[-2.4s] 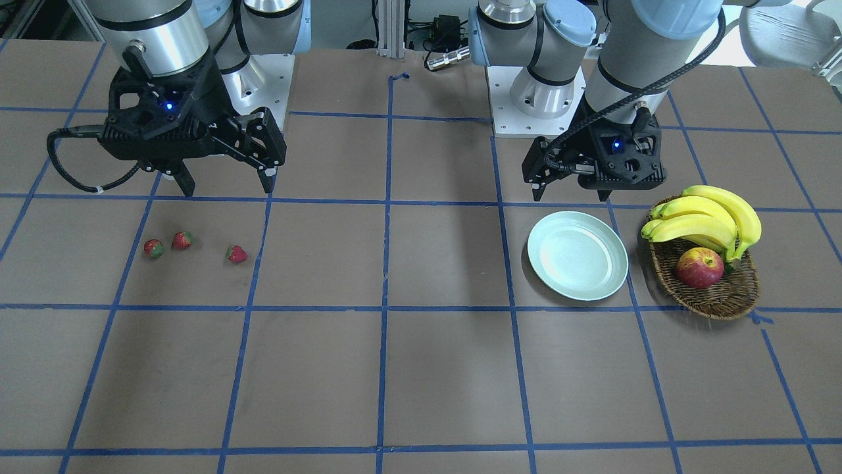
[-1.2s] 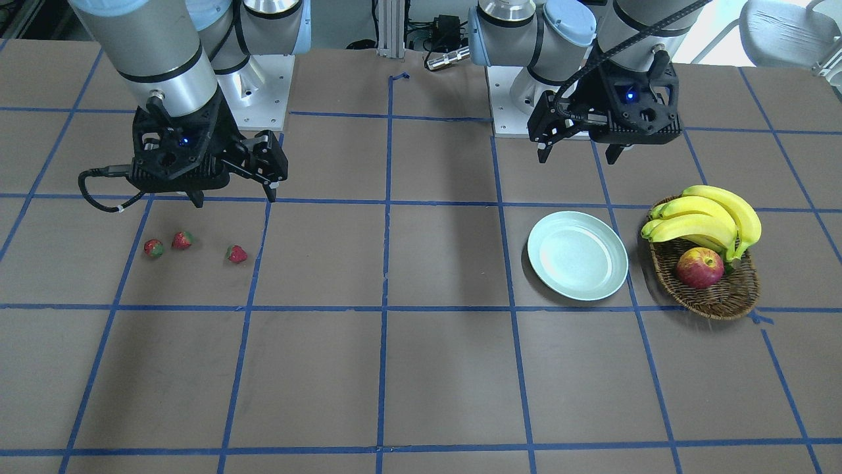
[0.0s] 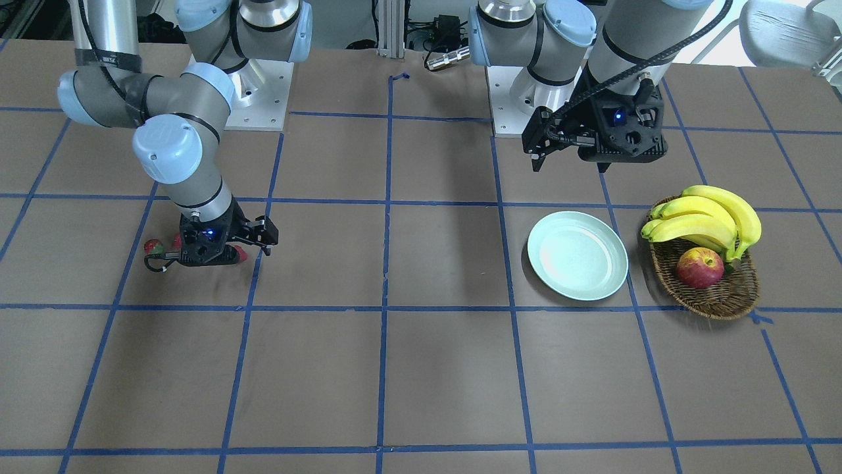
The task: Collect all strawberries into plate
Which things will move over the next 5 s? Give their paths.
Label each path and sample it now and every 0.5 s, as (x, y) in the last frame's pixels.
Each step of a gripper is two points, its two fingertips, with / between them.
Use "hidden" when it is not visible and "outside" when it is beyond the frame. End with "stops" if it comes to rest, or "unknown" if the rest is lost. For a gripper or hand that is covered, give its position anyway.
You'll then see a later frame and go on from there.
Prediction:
red strawberry: (237, 254) (238, 255) (243, 255) (291, 255) (339, 255) (386, 256) (420, 263) (450, 270) stops
robot's left gripper: (597, 168)/(538, 168) (592, 168)/(533, 167) (567, 156)/(508, 147) (590, 144)/(528, 138) (594, 146)/(532, 142) (592, 149)/(533, 147) (592, 146)/(533, 144) (591, 149)/(533, 147) (591, 149)/(533, 148) stops
robot's right gripper: (268, 251)/(222, 254) (267, 250)/(223, 252) (250, 255)/(231, 255) (245, 262)/(228, 262) (299, 263)/(282, 262) (399, 255)/(382, 252) (457, 264)/(442, 259) (459, 267)/(441, 261) (457, 266)/(419, 256) (373, 256)/(329, 249) (284, 240)/(237, 239)

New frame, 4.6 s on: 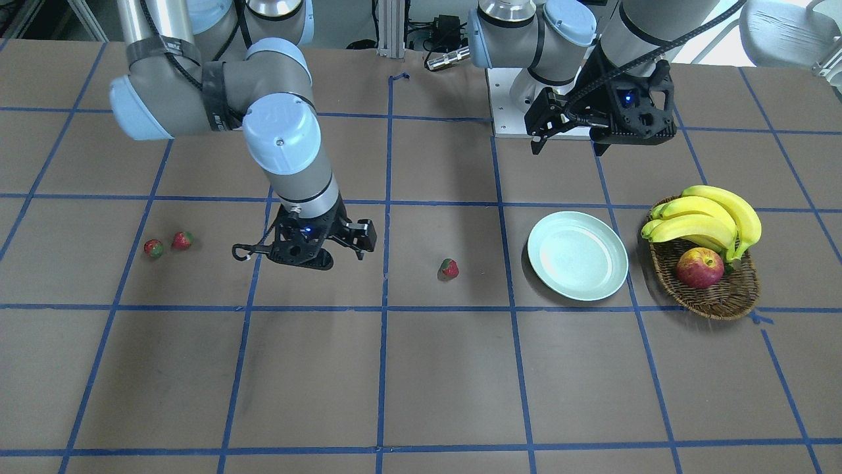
red strawberry: (154, 248) hidden hidden (154, 248) (154, 248) (154, 248) (153, 248) (148, 251) (144, 253) (184, 257) (244, 262)
robot's left gripper: (593, 151)/(536, 150) (592, 156)/(535, 154) (600, 160)/(543, 161) (608, 162)/(549, 164) (610, 165)/(551, 167) (611, 165)/(551, 166) (611, 165)/(551, 166) (610, 169)/(551, 171) (613, 169)/(553, 171) (614, 169)/(555, 171) (626, 167)/(565, 172)
robot's right gripper: (361, 254)/(316, 248) (274, 239)/(227, 239) (201, 232)/(157, 241) (152, 231)/(110, 248) (159, 239)/(123, 268) (167, 236)/(139, 268) (169, 238)/(144, 266) (163, 244)/(148, 260) (157, 248)/(144, 260) (150, 262)/(134, 272) (223, 267)/(206, 274)

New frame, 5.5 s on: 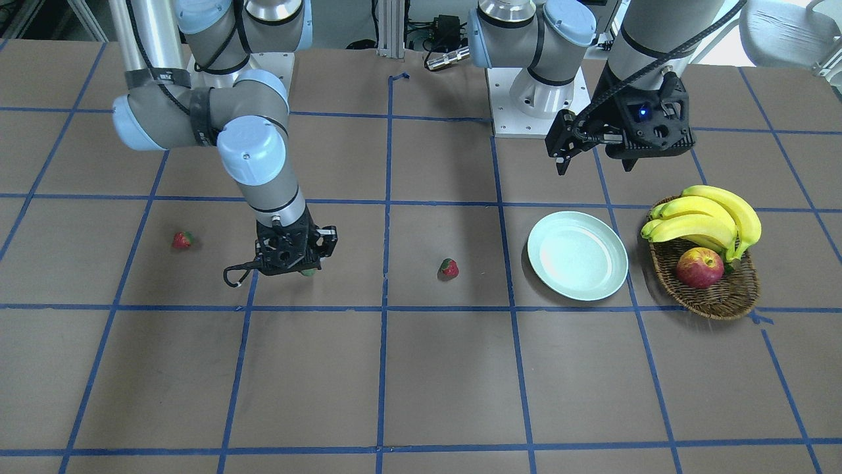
red strawberry: (308, 267) hidden hidden hidden (405, 284) stops
robot's right gripper: (322, 266)/(305, 269) (390, 280)/(373, 280) (411, 283)/(395, 283) (423, 282)/(383, 280) (404, 283)/(357, 284) (319, 273)/(269, 276) (262, 261)/(211, 263) (209, 256)/(157, 259) (194, 248)/(145, 252) (203, 236)/(156, 239) (206, 237)/(162, 241)

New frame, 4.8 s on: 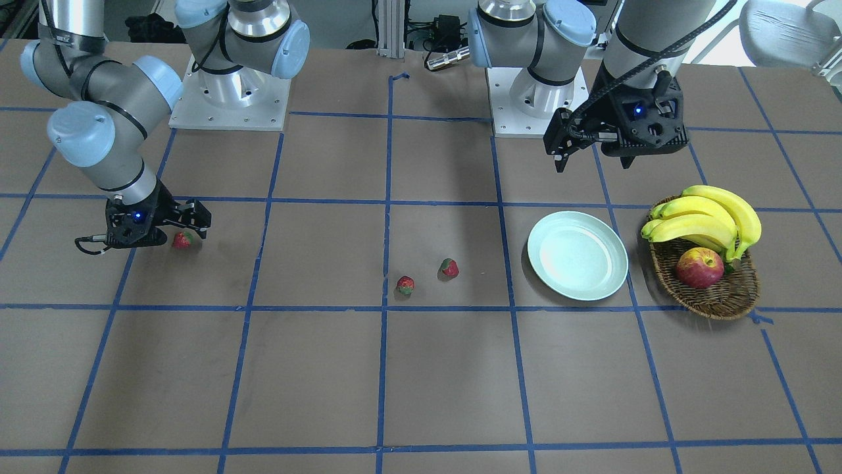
red strawberry: (183, 240) (183, 240) (183, 240) (186, 243) (188, 245) hidden hidden hidden (430, 246) stops
robot's right gripper: (204, 236)/(159, 240) (208, 239)/(164, 243) (203, 243)/(167, 245) (189, 248)/(171, 249) (214, 250)/(195, 251) (307, 249)/(289, 249) (389, 242)/(371, 239) (434, 249)/(417, 245) (439, 249)/(418, 243) (451, 248)/(410, 237) (435, 223)/(387, 215)

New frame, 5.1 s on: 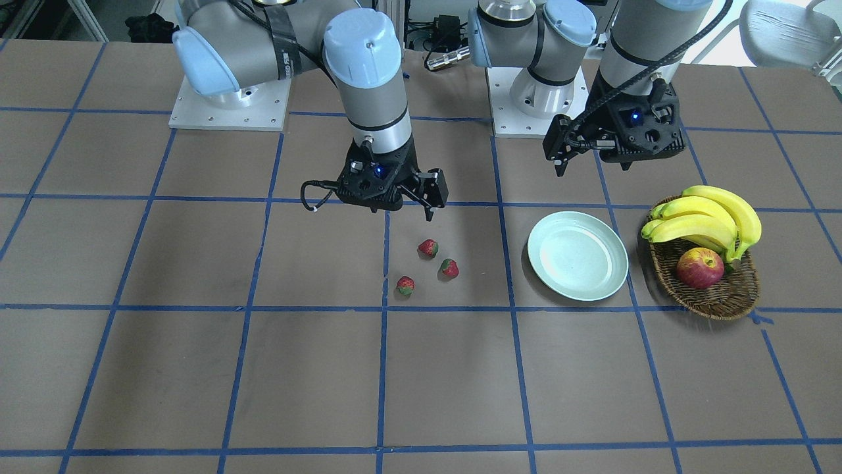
robot's left gripper: (620, 166)/(561, 172) (585, 165)/(536, 186) (524, 185)/(486, 211) (504, 223)/(472, 252) (485, 240)/(459, 272) (478, 254)/(454, 286) (470, 257)/(446, 289) (462, 261)/(442, 287) (463, 272)/(454, 282) (510, 257)/(498, 265) (565, 243)/(551, 249)
robot's right gripper: (427, 214)/(378, 206) (413, 159)/(353, 152) (370, 136)/(305, 128) (271, 120)/(199, 112) (215, 138)/(144, 128) (235, 151)/(169, 138) (245, 156)/(178, 145) (259, 164)/(190, 161) (256, 150)/(187, 147) stops

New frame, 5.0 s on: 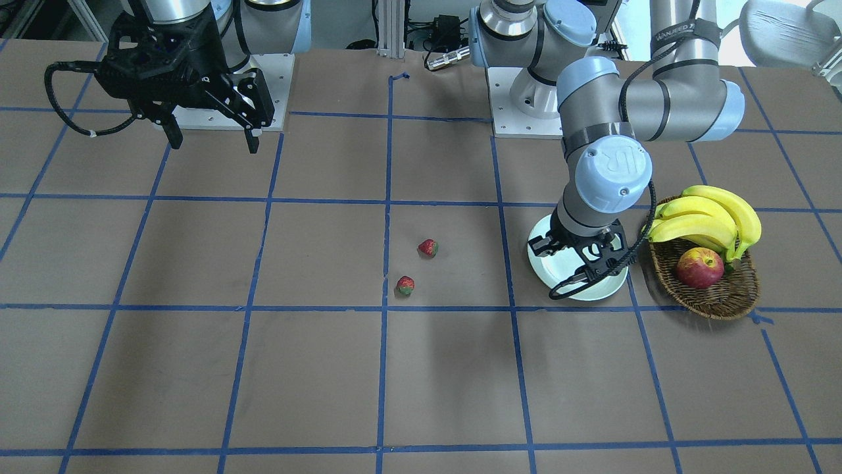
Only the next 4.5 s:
robot's left gripper: (562, 243)/(548, 250) (602, 248)/(588, 254) (606, 248)/(584, 259) (610, 244)/(569, 263) (545, 238)/(504, 259) (486, 241)/(446, 260) (464, 238)/(426, 255) (456, 239)/(422, 260) (451, 236)/(422, 258) (436, 241)/(424, 250)

